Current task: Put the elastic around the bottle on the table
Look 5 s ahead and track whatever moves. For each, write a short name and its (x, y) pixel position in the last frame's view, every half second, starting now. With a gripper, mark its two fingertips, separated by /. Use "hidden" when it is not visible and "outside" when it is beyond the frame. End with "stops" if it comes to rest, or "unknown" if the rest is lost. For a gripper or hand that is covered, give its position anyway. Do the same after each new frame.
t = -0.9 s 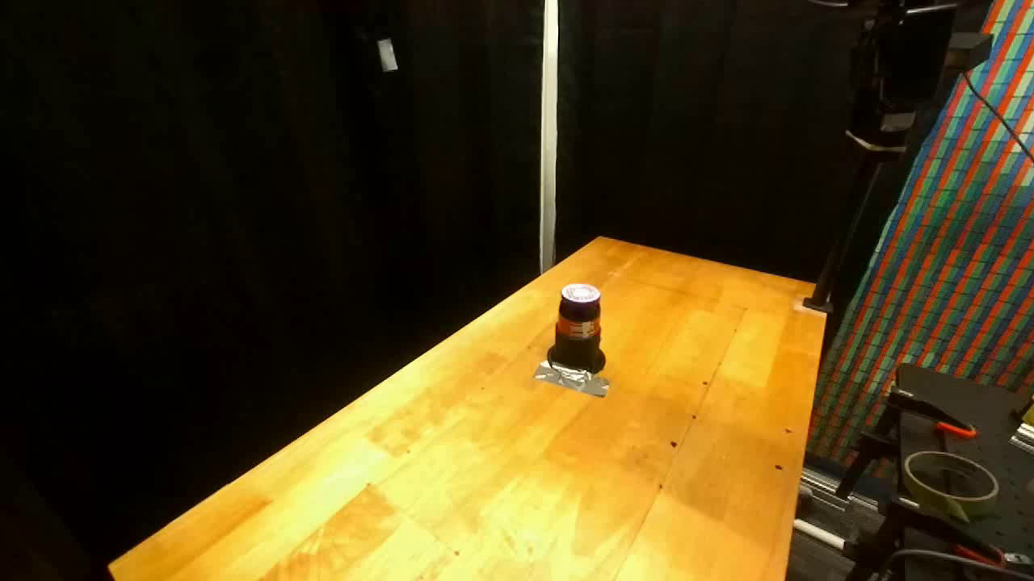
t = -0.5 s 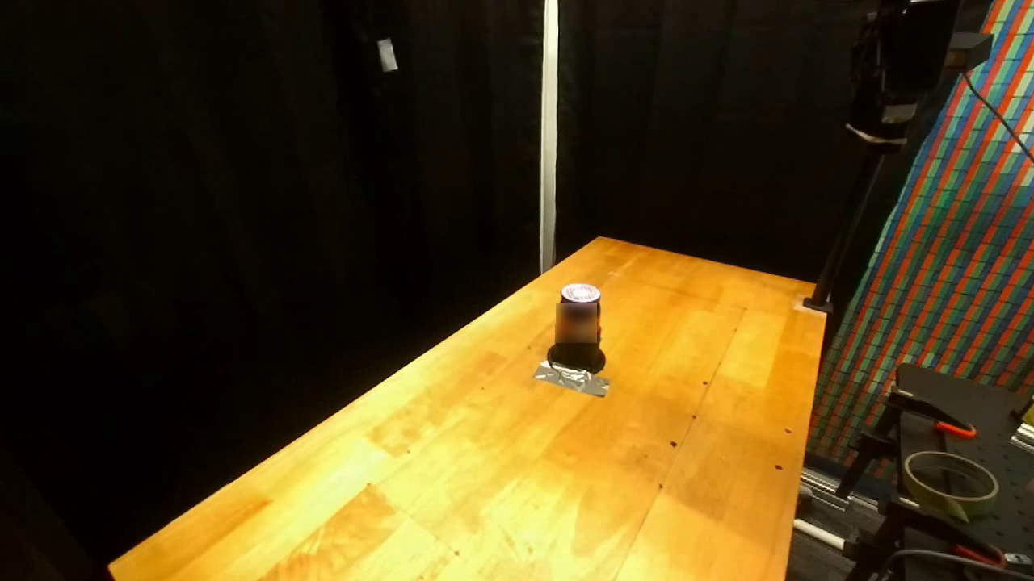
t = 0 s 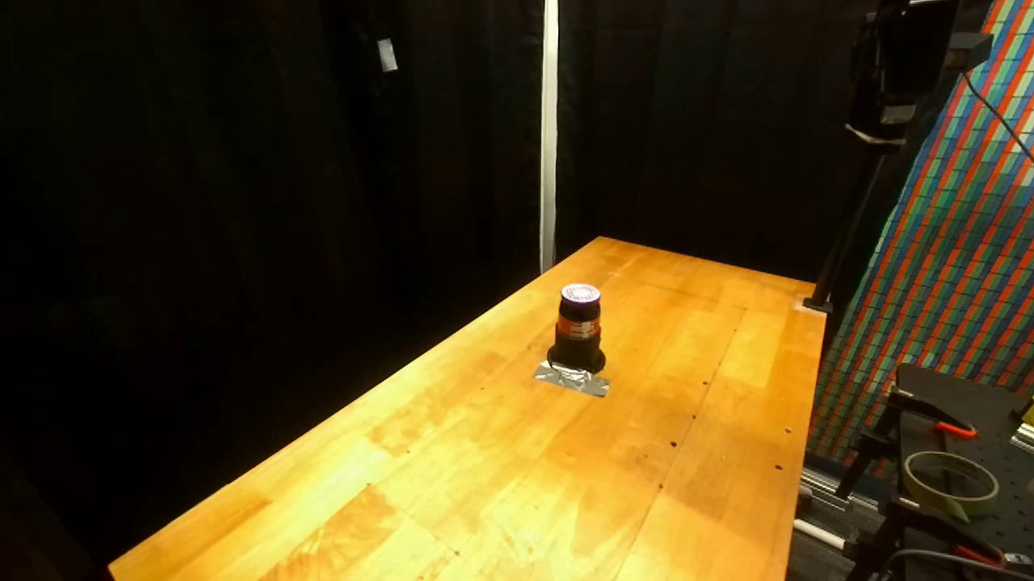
white elastic band: (874, 136) (742, 155) (651, 195) (582, 234) (558, 266) (560, 284) (566, 293) (573, 297) (581, 301) (588, 305) (589, 309)
gripper: (854, 134)/(875, 151) (744, 146)/(744, 163) (643, 182)/(629, 202) (590, 228)/(571, 250) (569, 253)/(549, 279) (573, 273)/(553, 300) (582, 283)/(558, 308) (591, 290)/(564, 312) (601, 294)/(572, 313) (617, 301)/(585, 321) (627, 311)/(605, 324)

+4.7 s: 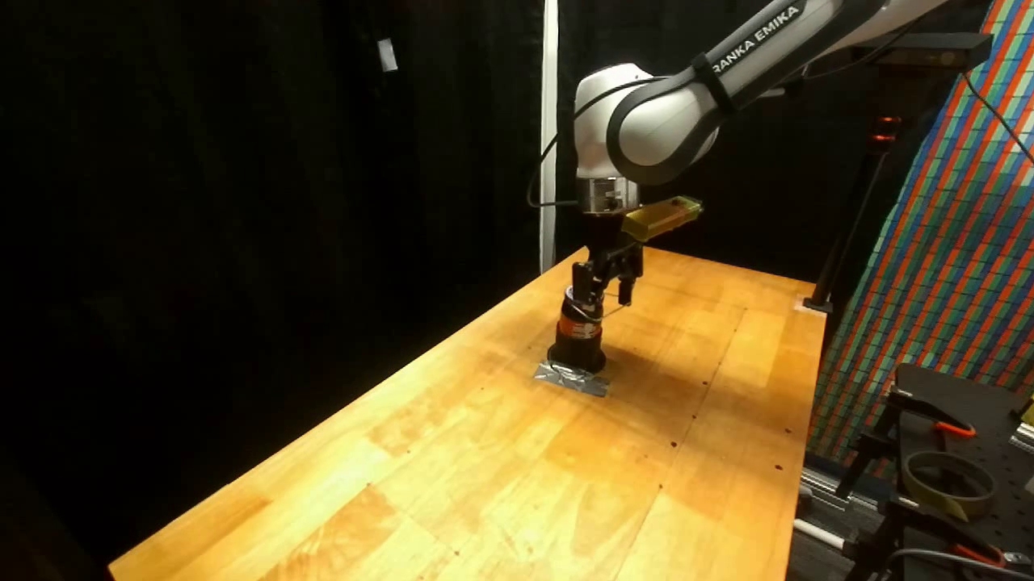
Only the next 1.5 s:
gripper: (625, 304)/(595, 322) (622, 313)/(610, 321) (608, 303)/(606, 305) (599, 293)/(597, 295)

